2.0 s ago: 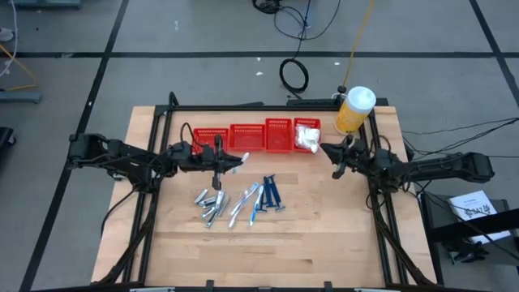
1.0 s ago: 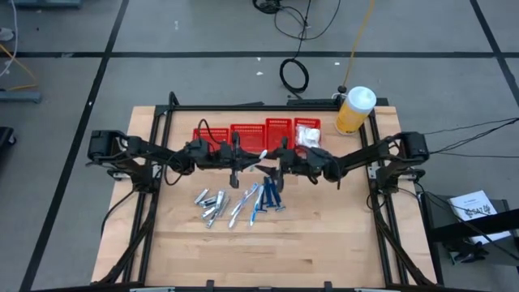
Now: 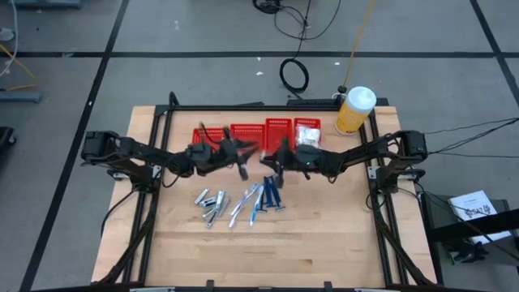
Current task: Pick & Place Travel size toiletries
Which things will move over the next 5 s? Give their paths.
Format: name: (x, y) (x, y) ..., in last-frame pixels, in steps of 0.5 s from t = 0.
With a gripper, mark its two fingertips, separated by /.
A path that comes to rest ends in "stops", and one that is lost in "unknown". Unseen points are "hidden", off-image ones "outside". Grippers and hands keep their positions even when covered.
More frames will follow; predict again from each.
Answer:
white and lilac toothbrush: (262, 161) (278, 131) (285, 132) (278, 134) stops
blue and white toothbrush: (245, 199) (245, 199) (245, 199) (245, 199) (245, 199) (245, 199) (245, 199) (246, 201) (252, 183) (262, 167) (264, 163)
light blue and white toothbrush: (256, 205) (256, 205) (256, 205) (256, 205) (256, 205) (256, 205) (256, 205) (267, 221) (270, 225) stops
dark blue razor: (262, 199) (262, 199) (262, 199) (262, 199) (262, 199) (262, 199) (262, 199) (270, 223) (272, 230) stops
dark blue razor: (276, 196) (276, 196) (276, 196) (276, 196) (276, 196) (276, 196) (276, 196) (293, 207) (303, 215) stops
dark blue razor: (275, 188) (275, 188) (275, 188) (275, 188) (275, 188) (275, 188) (275, 188) (288, 186) (293, 184) stops
dark blue razor: (267, 191) (267, 191) (267, 191) (267, 191) (267, 191) (267, 191) (267, 191) (276, 198) stops
dark blue razor: (269, 193) (269, 193) (269, 193) (269, 193) (269, 193) (269, 193) (269, 193) (281, 200) (284, 203) stops
robot's left gripper: (259, 139)/(261, 143) (247, 137)/(253, 147) (246, 139)/(252, 148) (245, 138)/(251, 147) (247, 153)/(251, 162) (243, 190)/(245, 199) (238, 199)/(241, 208) (240, 206)/(240, 207) (246, 186)/(246, 186) (257, 168)/(257, 168) (257, 167)/(257, 167)
robot's right gripper: (259, 161)/(260, 160) (276, 133)/(277, 132) (284, 132)/(284, 132) (282, 137)/(284, 133) (271, 139)/(275, 131) (266, 163)/(267, 153) (266, 164)/(268, 155) (268, 166)/(269, 157) (268, 167)/(269, 158) (263, 175)/(263, 164) (263, 171)/(263, 161)

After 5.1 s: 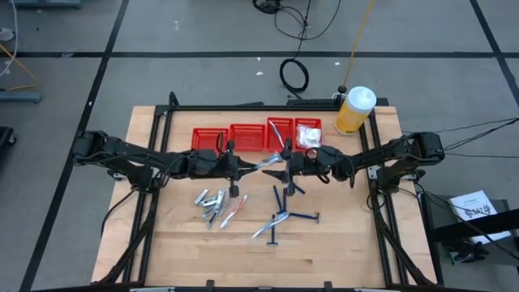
blue and white toothbrush: (264, 163) (267, 163) (274, 138) (278, 132) (281, 134) (274, 132) stops
red and white toothbrush: (234, 211) (234, 211) (234, 211) (234, 211) (234, 211) (234, 211) (234, 211) (234, 211) (234, 211) (234, 211) (255, 178)
robot's left gripper: (258, 167)/(258, 168) (264, 164)/(264, 168) (252, 151)/(256, 162) (246, 150)/(251, 159) (245, 150)/(249, 159) (245, 151)/(249, 160) (241, 188)/(244, 197) (230, 215)/(233, 223) (227, 216)/(230, 224) (233, 213)/(233, 213) (252, 177)/(252, 177)
robot's right gripper: (263, 170)/(263, 161) (263, 164)/(263, 164) (266, 134)/(266, 133) (279, 128)/(279, 127) (278, 133)/(279, 130) (276, 130)/(282, 120) (268, 143)/(271, 132) (266, 149)/(269, 138) (267, 157)/(269, 146) (270, 165)/(271, 155) (288, 167)/(289, 157)

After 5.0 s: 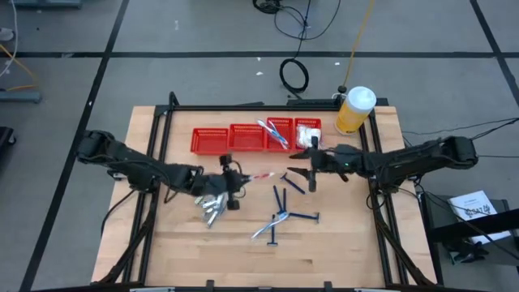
red and white toothbrush: (255, 178) (267, 162) (267, 160) (268, 158) (272, 148) (277, 138) (277, 133) (273, 133) (272, 133) (273, 131) (276, 129)
robot's left gripper: (252, 177)/(252, 177) (265, 163)/(265, 163) (266, 162)/(266, 162) (266, 158)/(266, 161) (263, 150)/(268, 163) (257, 150)/(262, 161) stops
robot's right gripper: (288, 167)/(289, 157) (271, 169)/(272, 157) (262, 164)/(263, 155) (263, 156)/(264, 154) (269, 132)/(270, 130) (280, 133)/(281, 132) (280, 140)/(282, 137) (274, 132)/(280, 124) (261, 142)/(264, 135) (263, 123)/(267, 118) (269, 122)/(273, 117)

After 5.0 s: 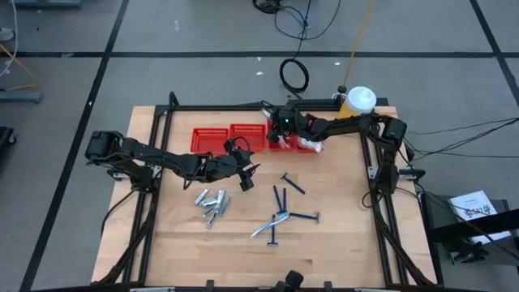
light blue and white toothbrush: (270, 225) (270, 225) (270, 225) (267, 225) (264, 224) (256, 208) (251, 179) (269, 150) (271, 145) (273, 141) (280, 128)
robot's left gripper: (255, 153)/(260, 163) (260, 167)/(263, 178) (263, 203)/(263, 215) (260, 221)/(262, 232) (257, 225)/(258, 229) (247, 205)/(247, 205) (256, 177)/(256, 177) (269, 155)/(269, 155) (274, 152)/(274, 152) (275, 148)/(274, 151) (263, 126)/(266, 142)
robot's right gripper: (269, 122)/(273, 117) (270, 150)/(271, 143) (285, 170)/(285, 163) (288, 181)/(288, 173) (289, 186)/(288, 179) (289, 184)/(288, 177) (284, 168)/(285, 160) (270, 155)/(272, 147) (269, 153)/(270, 147) (271, 145)/(271, 144) (276, 124)/(276, 123)

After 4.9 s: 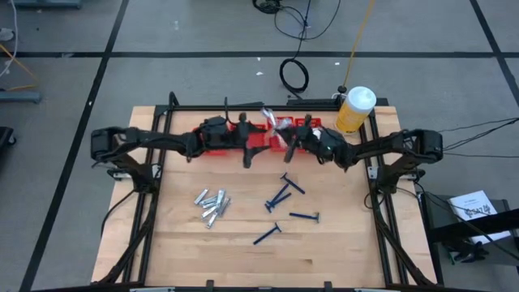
dark blue razor: (305, 217) (305, 217) (305, 217) (305, 217) (305, 217) (305, 217) (306, 218) (308, 216) (303, 202) (284, 168) (284, 166)
robot's left gripper: (268, 131)/(270, 145) (247, 122)/(254, 137) (247, 123)/(253, 137) (246, 124)/(252, 138) (245, 125)/(251, 138) (245, 125)/(252, 138) (245, 126)/(252, 138) (244, 128)/(251, 140) (252, 135)/(258, 148) (266, 146)/(268, 161) (272, 147)/(272, 164)
robot's right gripper: (276, 127)/(276, 127) (282, 127)/(282, 126) (281, 134)/(283, 131) (281, 132)/(287, 126) (281, 145)/(285, 136) (300, 207)/(300, 196) (309, 220)/(309, 210) (312, 219)/(311, 216) (300, 203)/(300, 202) (281, 162)/(282, 161) (276, 156)/(277, 155)

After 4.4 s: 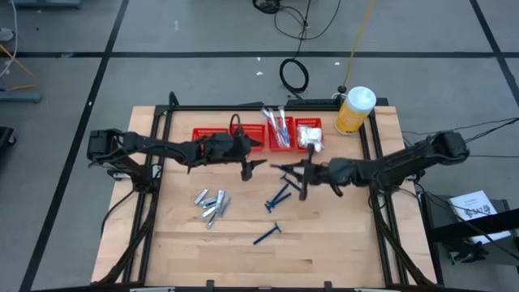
dark blue razor: (285, 169) (284, 166) (283, 164) (282, 162) (282, 162) (270, 154) (252, 142) (242, 135) stops
robot's left gripper: (264, 144)/(267, 159) (272, 148)/(272, 165) (271, 144)/(273, 161) (277, 144)/(279, 161) (278, 155)/(278, 156) (263, 130)/(264, 131) (247, 132)/(247, 133) (242, 128)/(245, 136) (243, 126)/(249, 138) (245, 126)/(252, 138) (246, 128)/(252, 140)
robot's right gripper: (282, 168)/(282, 167) (278, 156)/(278, 155) (276, 158)/(276, 157) (276, 158)/(276, 157) (276, 158)/(276, 157) (276, 163)/(278, 151) (276, 162)/(279, 149) (276, 162)/(278, 149) (286, 185)/(288, 174) (296, 195)/(299, 185) (300, 193)/(301, 190)

